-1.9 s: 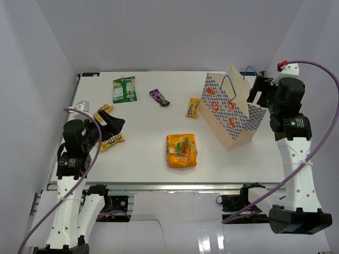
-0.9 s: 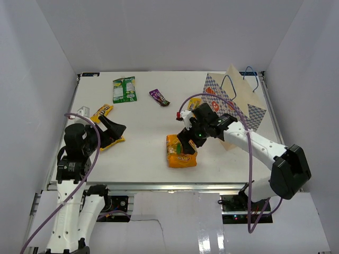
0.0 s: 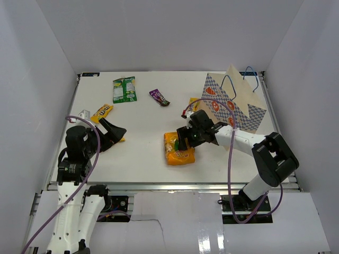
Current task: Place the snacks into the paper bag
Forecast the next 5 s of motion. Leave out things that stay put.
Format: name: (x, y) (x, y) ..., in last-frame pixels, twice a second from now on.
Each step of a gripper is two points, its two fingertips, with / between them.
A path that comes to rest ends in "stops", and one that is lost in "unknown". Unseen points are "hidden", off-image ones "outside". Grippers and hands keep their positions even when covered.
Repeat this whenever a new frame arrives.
orange snack bag: (179, 149) (180, 150) (181, 115) (208, 60) (240, 52) (244, 65) (244, 59) (244, 53) (239, 66) (232, 83) hidden
blue checkered paper bag: (232, 108) (232, 108) (232, 108) (232, 108) (234, 108) (238, 109) (240, 109) (240, 110) (240, 110) (236, 111) (236, 111)
robot's right gripper: (179, 148)/(191, 143) (180, 149)/(181, 147) (176, 142)/(176, 140) (210, 62)/(212, 59) (246, 52)/(248, 51) (248, 66)/(250, 64) (249, 63)/(251, 62) (250, 55)/(252, 53) (242, 68)/(244, 67) (237, 84)/(238, 82) (236, 79)/(246, 69)

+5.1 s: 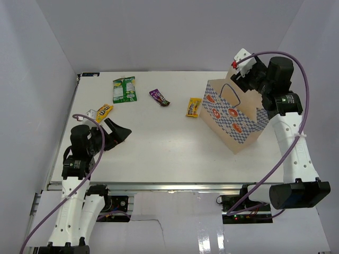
green snack bag: (124, 89) (124, 89) (124, 89) (124, 89) (124, 89) (121, 90) (124, 95) (137, 114) (154, 136) (152, 142) (152, 139)
robot's left gripper: (118, 137)/(130, 130) (107, 123)/(122, 115) (115, 99)/(129, 95) (117, 93)/(130, 89) (112, 91)/(126, 89) (110, 91)/(123, 88) (117, 96)/(123, 94) (134, 115)/(135, 115) (150, 138)/(151, 137) (148, 144)/(149, 144) (147, 143)/(150, 142)
robot's right gripper: (237, 76)/(248, 65) (194, 81)/(201, 62) (179, 132)/(178, 117) (181, 139)/(180, 125) (180, 139)/(180, 126) (181, 141)/(180, 127) (181, 141)/(180, 127) (175, 132)/(180, 121) (157, 123)/(168, 121) (152, 141)/(160, 140) (151, 139)/(154, 138)

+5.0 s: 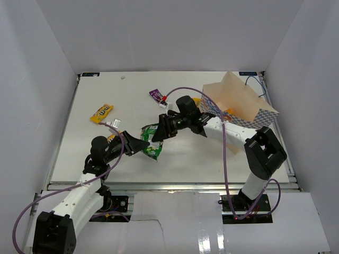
green snack bag: (151, 141) (155, 127) (195, 84) (232, 66) (238, 94) (232, 107) (232, 107) (232, 107) hidden (232, 107) (232, 107)
yellow M&M's packet: (111, 140) (111, 140) hidden hidden hidden hidden (111, 140) (112, 134) (131, 128) (146, 137) (152, 140)
robot's left gripper: (148, 143)/(150, 143) (143, 131)/(148, 133) (128, 130)/(138, 131) (124, 135)/(136, 135) (123, 139)/(135, 135) (115, 152)/(123, 138) (110, 152)/(109, 137) (109, 136)/(109, 133) (128, 126)/(129, 125) (150, 137)/(150, 137) (154, 139)/(154, 140)
robot's right gripper: (152, 140)/(154, 139) (154, 128)/(154, 126) (187, 80)/(188, 77) (243, 59)/(246, 56) (238, 86)/(245, 78) (238, 73)/(255, 56) (224, 81)/(235, 63) (205, 96)/(210, 77) (168, 130)/(170, 117) (152, 127)/(159, 124) (146, 135)/(150, 133)

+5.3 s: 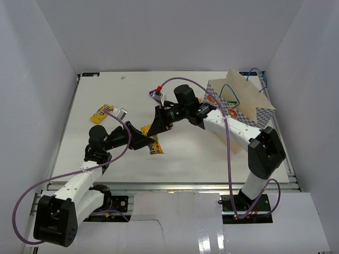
yellow M&M's packet: (152, 139) (163, 109) (211, 71) (242, 68) hidden hidden hidden hidden hidden hidden hidden
yellow M&M's packet: (102, 113) (102, 113) (102, 113) hidden (102, 113) (102, 113) (104, 115) (118, 116) (130, 117) (135, 117) (134, 117)
robot's left gripper: (153, 138)/(154, 140) (149, 136)/(153, 144) (129, 122)/(143, 125) (114, 103)/(131, 102) (100, 105)/(114, 106) (98, 109)/(110, 111) (103, 111)/(106, 111) (121, 112)/(122, 112) (135, 120)/(136, 119) (135, 113)/(135, 112) (136, 113)/(136, 112)
robot's right gripper: (147, 134)/(148, 134) (154, 110)/(154, 108) (227, 45)/(229, 42) (234, 81)/(237, 78) (232, 70)/(246, 57) (227, 75)/(238, 62) (226, 75)/(236, 62) (189, 97)/(190, 77) (158, 134)/(163, 122) (137, 127)/(147, 118) (131, 124)/(138, 118)

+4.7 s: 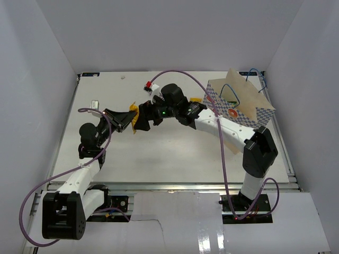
yellow M&M's packet: (135, 117) (134, 117) (140, 114) (182, 82) (213, 81) (233, 92) (227, 100) stops
robot's left gripper: (135, 113)/(136, 112) (135, 114)/(135, 112) (134, 114)/(135, 109) (124, 110)/(133, 109) (125, 123)/(135, 122) (125, 126)/(135, 125) (125, 127)/(135, 126) (122, 130)/(133, 128) (122, 134)/(132, 132) (121, 137)/(132, 134) (122, 137)/(132, 134)
robot's right gripper: (134, 127)/(145, 119) (131, 124)/(136, 120) (135, 124)/(137, 120) (166, 96)/(168, 91) (231, 68)/(236, 65) (234, 86)/(242, 79) (222, 61)/(232, 51) (165, 103)/(173, 91) (176, 113)/(188, 104) (185, 111)/(199, 104) (185, 113)/(199, 107)

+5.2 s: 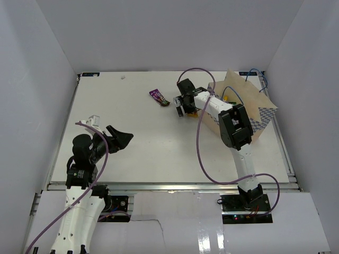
yellow M&M's packet: (193, 108) (185, 108) (184, 110) (180, 106) (194, 78) (235, 52) (242, 69) (231, 88) hidden hidden hidden
robot's left gripper: (122, 137)/(132, 134) (122, 137)/(132, 134) (122, 137)/(132, 134) (122, 138)/(132, 135) (124, 138)/(134, 134) (128, 137)/(137, 133) (129, 136)/(138, 131) (134, 123)/(143, 115) (147, 115)/(157, 107) (135, 125)/(147, 120) (127, 142)/(139, 137)
robot's right gripper: (184, 115)/(197, 110) (184, 116)/(189, 114) (185, 117)/(187, 116) (182, 119)/(182, 119) (184, 91)/(184, 91) (233, 68)/(233, 67) (245, 82)/(245, 82) (245, 98)/(247, 91) (238, 70)/(248, 56) (159, 106)/(167, 97) (158, 107)/(170, 100)

